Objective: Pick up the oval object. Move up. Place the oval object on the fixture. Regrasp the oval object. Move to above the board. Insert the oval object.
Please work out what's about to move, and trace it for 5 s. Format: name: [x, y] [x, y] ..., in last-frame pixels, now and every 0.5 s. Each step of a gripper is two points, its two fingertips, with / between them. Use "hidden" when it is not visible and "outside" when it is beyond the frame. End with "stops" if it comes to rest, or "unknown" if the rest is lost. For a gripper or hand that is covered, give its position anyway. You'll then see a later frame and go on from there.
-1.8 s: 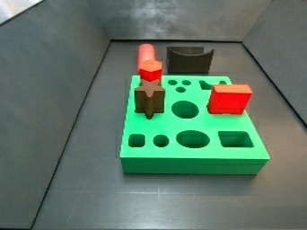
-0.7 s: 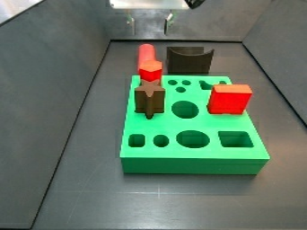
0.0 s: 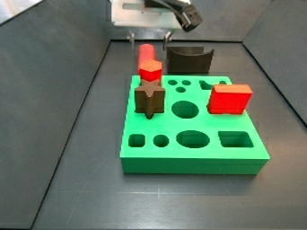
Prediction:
red oval peg: [146, 59] [146, 59] [149, 59] [149, 55] [150, 51] [151, 42] [151, 24] [151, 7] [158, 3] [169, 6] [182, 7]
gripper: [163, 51]/[136, 50] [162, 64]/[136, 64] [156, 64]/[144, 64] [155, 64]/[144, 64] [158, 61]/[147, 61] [157, 48]/[145, 48] [158, 33]/[145, 33] [159, 12]/[145, 12] [165, 8]/[150, 8] [177, 13]/[162, 13] [188, 16]/[173, 15]

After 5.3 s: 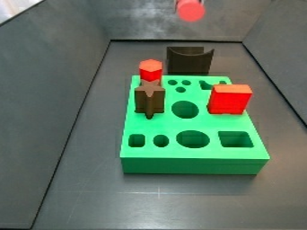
red oval peg: [190, 7] [192, 4] [193, 0] [193, 7] [192, 32] [190, 48] stops
gripper: [196, 13]/[181, 12] [203, 7]/[188, 8] [203, 6]/[188, 7] [202, 15]/[187, 16] [199, 40]/[186, 40] [199, 53]/[186, 52] [207, 53]/[178, 52] [212, 32]/[181, 32] [212, 17]/[180, 15] [195, 17]/[162, 16] [175, 24]/[143, 22]

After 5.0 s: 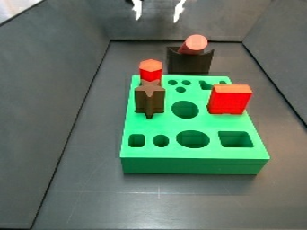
gripper: [175, 24]/[143, 22] [166, 51]/[135, 44] [162, 55]/[138, 42] [159, 56]/[143, 39] [156, 57]/[150, 35] [153, 57]/[153, 33] [166, 57]/[166, 32] [178, 58]/[177, 33] [188, 58]/[187, 33] [194, 58]/[193, 33] [197, 58]/[196, 33]

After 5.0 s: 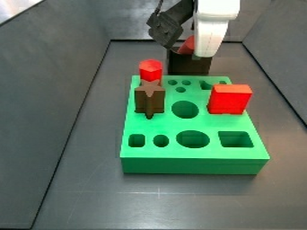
red oval peg: [189, 50] [189, 50] [189, 50] [189, 50] [189, 50] [189, 50] [190, 49] [192, 41] [193, 24] [194, 1] hidden
gripper: [197, 58]/[196, 33] [197, 58]/[196, 33] [197, 58]/[196, 33] [197, 58]/[196, 33] [197, 58]/[196, 33] [197, 58]/[196, 33] [197, 58]/[196, 33] [196, 45]/[195, 31] [197, 22]/[196, 11] outside outside

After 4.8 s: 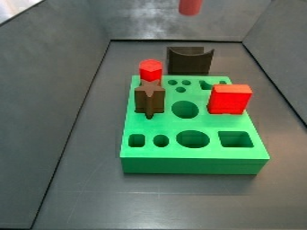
red oval peg: [193, 0] hidden [166, 0] [144, 0] [140, 0] [144, 1] [146, 3] [152, 4] [155, 4] [156, 3] [160, 9]

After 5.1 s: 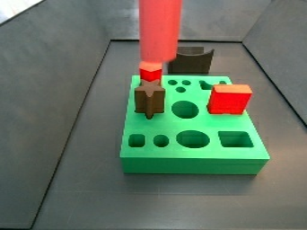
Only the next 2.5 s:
red oval peg: [161, 12] [166, 27] [191, 47] [210, 67] [206, 87] [199, 102]
gripper: outside outside [202, 24]/[194, 16] [219, 55]/[211, 44] [213, 77]/[207, 64] [208, 94]/[202, 81]

